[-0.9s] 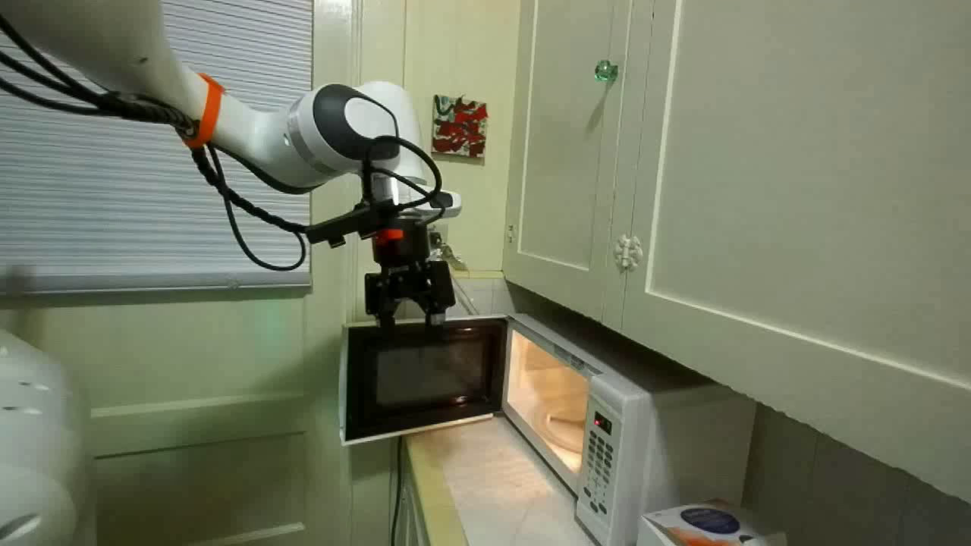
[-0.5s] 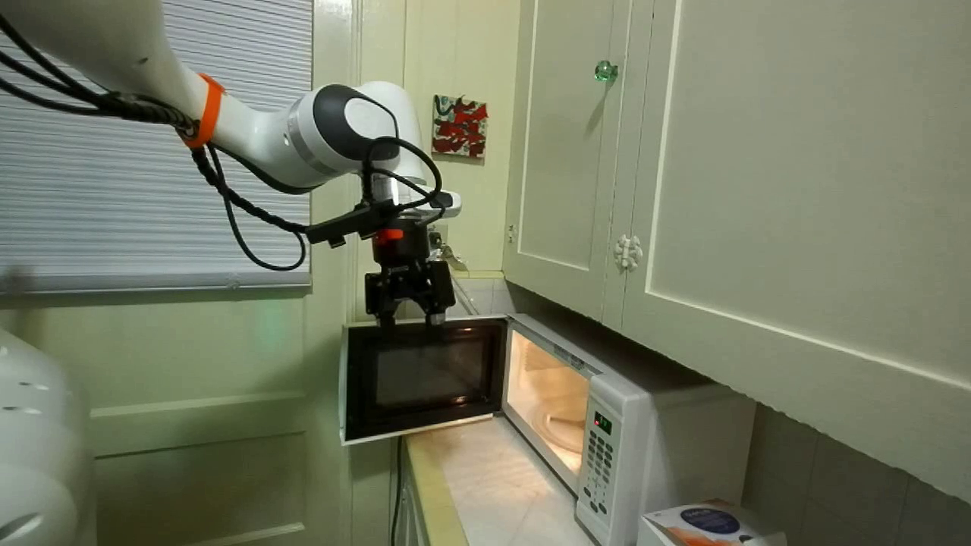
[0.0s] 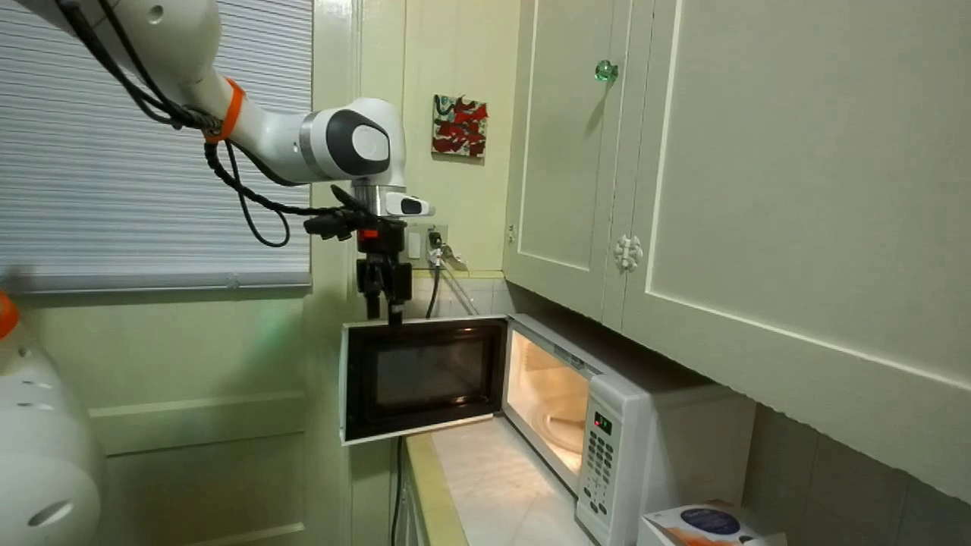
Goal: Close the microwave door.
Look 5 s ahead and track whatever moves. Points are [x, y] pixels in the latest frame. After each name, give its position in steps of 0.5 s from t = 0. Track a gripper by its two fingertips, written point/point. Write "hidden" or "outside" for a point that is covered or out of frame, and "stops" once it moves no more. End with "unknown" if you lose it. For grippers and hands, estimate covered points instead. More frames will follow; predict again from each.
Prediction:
white microwave door with dark window: [425, 378] [425, 378] [425, 378] [425, 378] [426, 379] [426, 380] [426, 380] [434, 384] [456, 396] [478, 407] [507, 414]
gripper: [398, 327]/[377, 320] [394, 303]/[390, 300] [395, 304]/[395, 303] [402, 311]/[402, 311] [408, 319]/[408, 318] [401, 305]/[401, 305] [378, 312]/[378, 312] [379, 330]/[379, 330] [403, 340]/[403, 340] [444, 352]/[444, 352] [490, 375]/[490, 374]

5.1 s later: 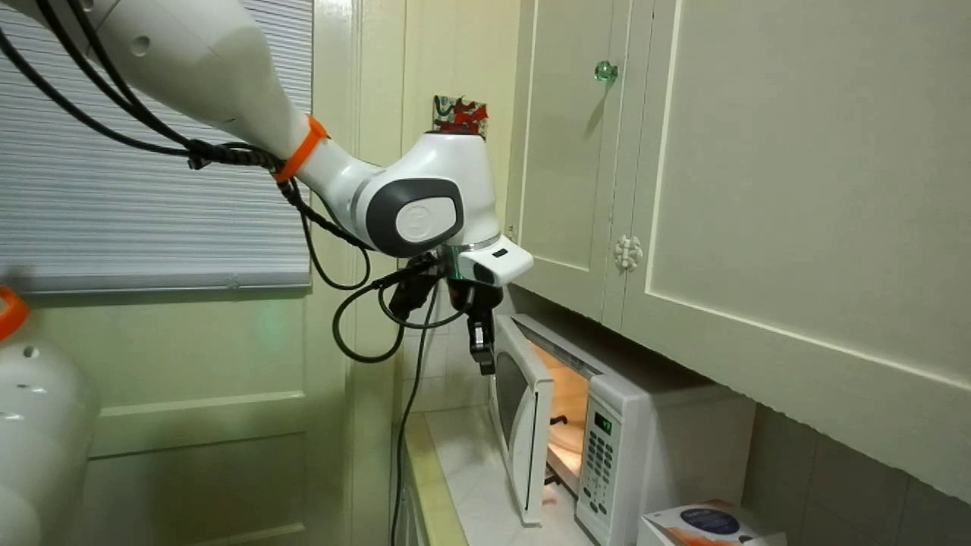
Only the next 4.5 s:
white microwave door with dark window: [517, 414] [522, 413] [526, 413] [536, 411] stops
gripper: [489, 374]/[489, 373] [513, 365]/[513, 364] [534, 381]/[534, 381] [562, 376]/[562, 375] [564, 376]/[564, 375] [565, 376]/[565, 375] [572, 370]/[571, 370] [570, 374]/[570, 374] [523, 384]/[521, 378] [473, 335]/[466, 318]

